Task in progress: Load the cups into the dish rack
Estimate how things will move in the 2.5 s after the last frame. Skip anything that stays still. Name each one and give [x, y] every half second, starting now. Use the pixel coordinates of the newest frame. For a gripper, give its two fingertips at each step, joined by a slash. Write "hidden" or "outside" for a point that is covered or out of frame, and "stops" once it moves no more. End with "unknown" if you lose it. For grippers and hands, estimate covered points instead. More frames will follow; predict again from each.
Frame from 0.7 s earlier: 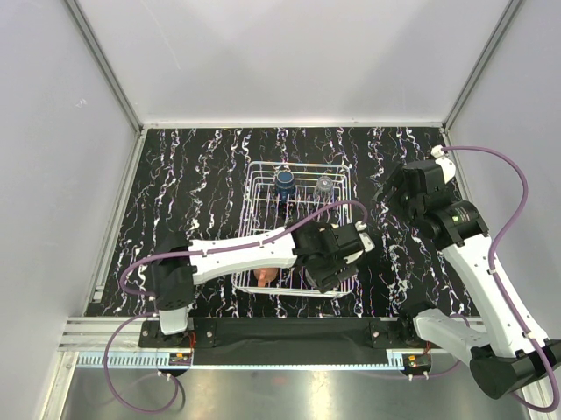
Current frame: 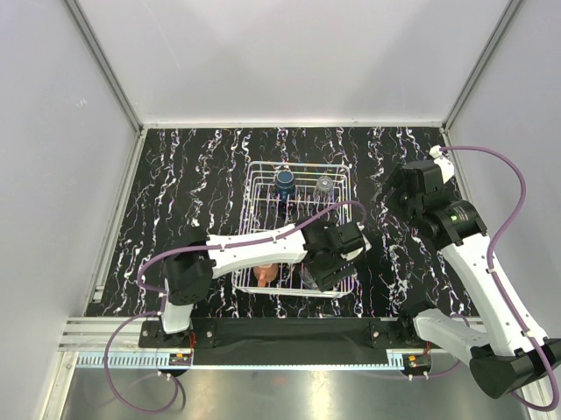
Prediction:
robot's left gripper: [310, 264]/[323, 286] [309, 264]/[322, 285] [307, 260]/[323, 285] [307, 250]/[325, 278] [249, 199]/[279, 217] [217, 197]/[242, 196]
robot's right gripper: [376, 194]/[402, 209] [376, 194]/[402, 209] [376, 194]/[402, 209] [369, 193]/[397, 208] [364, 209]/[391, 225] [356, 226]/[382, 241]

